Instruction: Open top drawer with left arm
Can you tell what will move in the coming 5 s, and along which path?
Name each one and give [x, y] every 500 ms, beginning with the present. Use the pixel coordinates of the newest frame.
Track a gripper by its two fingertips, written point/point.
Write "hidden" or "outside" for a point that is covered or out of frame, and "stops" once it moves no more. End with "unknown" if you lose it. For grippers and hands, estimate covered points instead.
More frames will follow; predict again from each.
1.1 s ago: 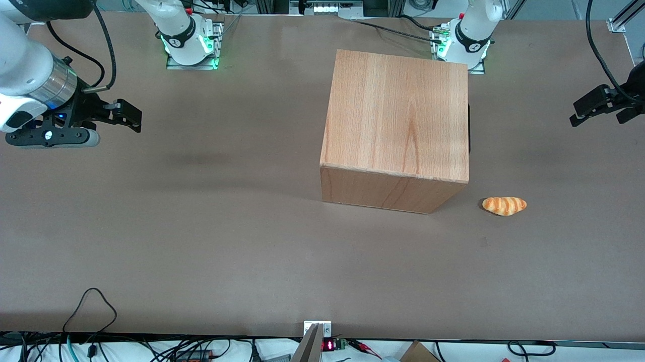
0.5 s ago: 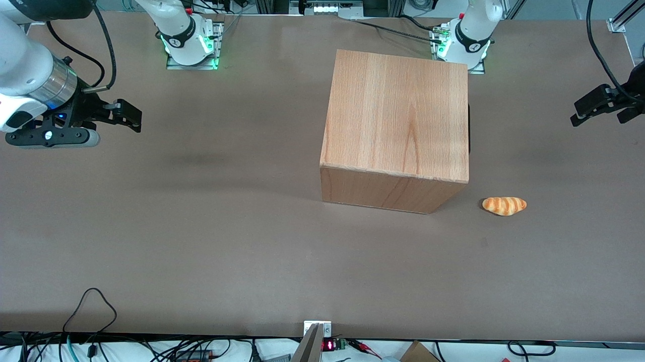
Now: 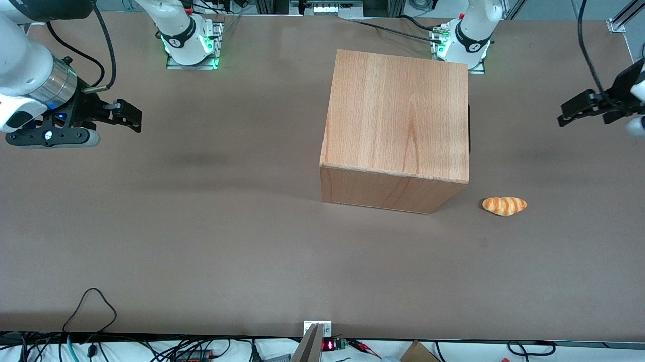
wooden top drawer with black handle: [408, 133] [408, 133] [408, 133] [408, 133] [408, 133] [408, 133] [408, 133] [408, 133] [408, 133] [411, 133] [424, 133]
right gripper: [559, 123]/[562, 107] [515, 131]/[517, 118] [487, 138]/[488, 127] [473, 140]/[474, 130] [468, 140]/[469, 130] [467, 139]/[468, 130] [467, 138]/[468, 130] [467, 138]/[468, 130] [467, 137]/[468, 131] [470, 138]/[470, 132] [482, 142]/[482, 136]

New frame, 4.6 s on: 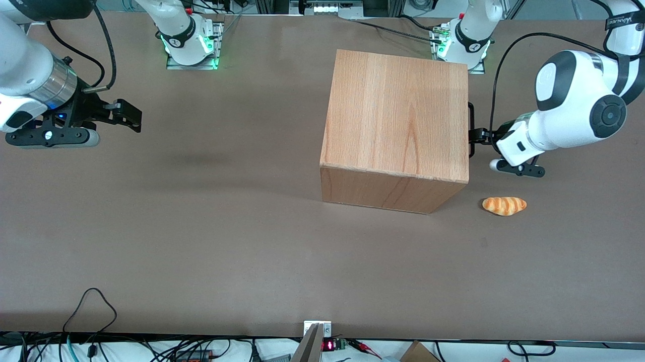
wooden top drawer with black handle: [412, 133] [428, 134] [444, 135] [462, 137] [470, 137] [478, 138] stops
right gripper: [471, 139]/[471, 133] [486, 143]/[486, 137] [501, 147]/[501, 142] [521, 149]/[521, 144] [530, 150]/[530, 145] [538, 151]/[538, 146] [546, 151]/[546, 146] [560, 148]/[560, 143] [568, 144]/[569, 136] [563, 139]/[566, 126] [558, 133]/[563, 116]

